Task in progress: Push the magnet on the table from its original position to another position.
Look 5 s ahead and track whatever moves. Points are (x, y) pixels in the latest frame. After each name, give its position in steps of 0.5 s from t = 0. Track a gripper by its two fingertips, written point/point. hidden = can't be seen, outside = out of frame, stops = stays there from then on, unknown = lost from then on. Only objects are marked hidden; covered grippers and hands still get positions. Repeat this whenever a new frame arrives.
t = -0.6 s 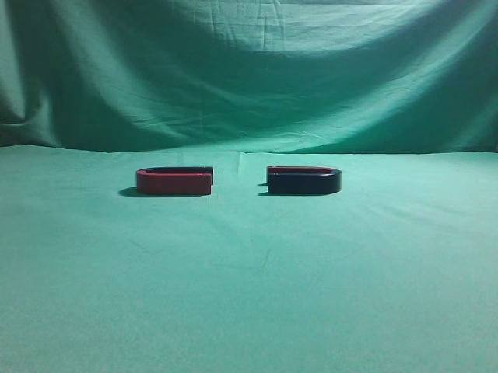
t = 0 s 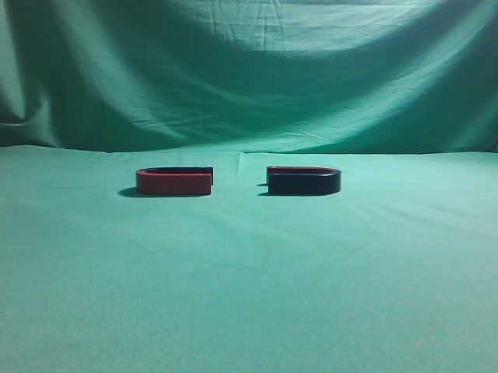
dark blue and red horseshoe magnet: (303, 180) (303, 180) (303, 180) (303, 180) (303, 180) (303, 180) (303, 180) (303, 180) (280, 179) (276, 179) (275, 180)
robot's right gripper: outside outside outside outside outside (423, 44)/(423, 44) (366, 143)/(366, 143) (354, 173)/(354, 173) (322, 166)/(322, 166) (287, 160)/(287, 160) (300, 144)/(300, 144)

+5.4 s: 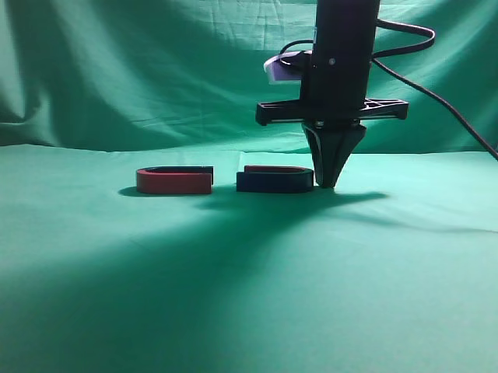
dark blue and red horseshoe magnet: (275, 180) (259, 180) (250, 181) stops
robot's right gripper: (323, 183)/(323, 183) (297, 183)/(297, 183) (291, 132)/(291, 132) outside outside outside stops

